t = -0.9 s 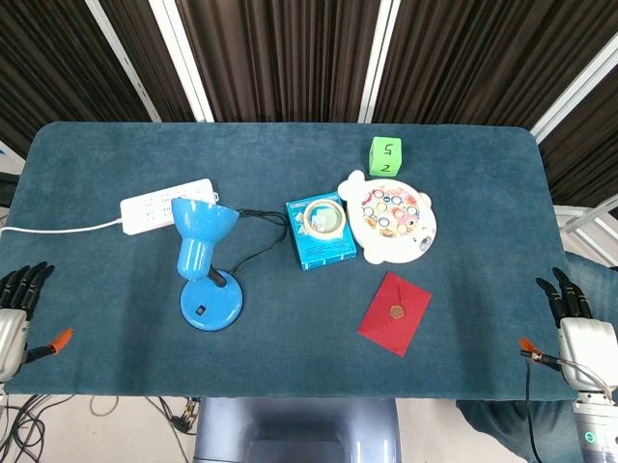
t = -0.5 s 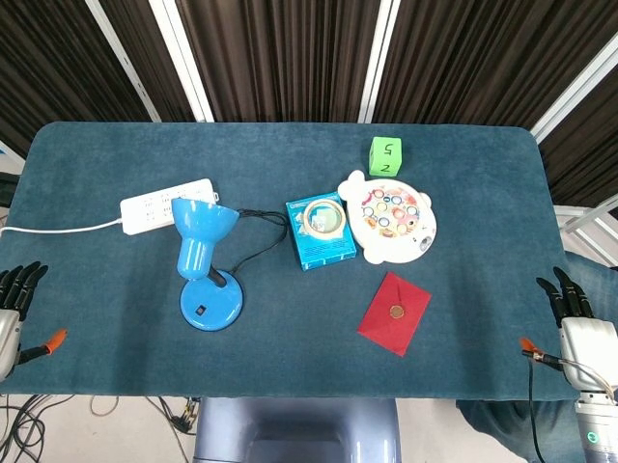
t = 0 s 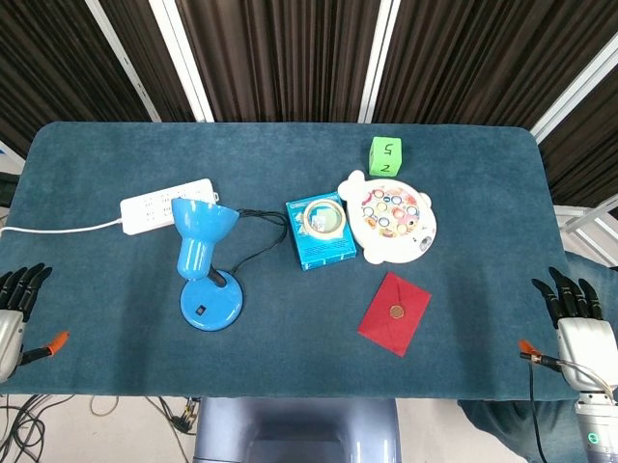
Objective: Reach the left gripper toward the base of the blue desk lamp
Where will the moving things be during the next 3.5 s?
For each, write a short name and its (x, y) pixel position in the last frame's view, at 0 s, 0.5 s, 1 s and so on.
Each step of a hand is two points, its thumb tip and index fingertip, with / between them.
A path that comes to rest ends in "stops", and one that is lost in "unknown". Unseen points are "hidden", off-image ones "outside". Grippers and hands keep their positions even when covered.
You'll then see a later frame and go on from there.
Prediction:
left robot hand: (69, 332)/(51, 268) (78, 333)/(67, 269) (129, 329)/(140, 284) (159, 332)/(180, 297) (173, 337)/(196, 306) (181, 340)/(203, 309) (182, 339)/(205, 308) (165, 320)/(183, 279)
right robot hand: (519, 341)/(533, 281) (520, 340)/(534, 281) (523, 340)/(538, 280) (525, 339)/(542, 279) stops

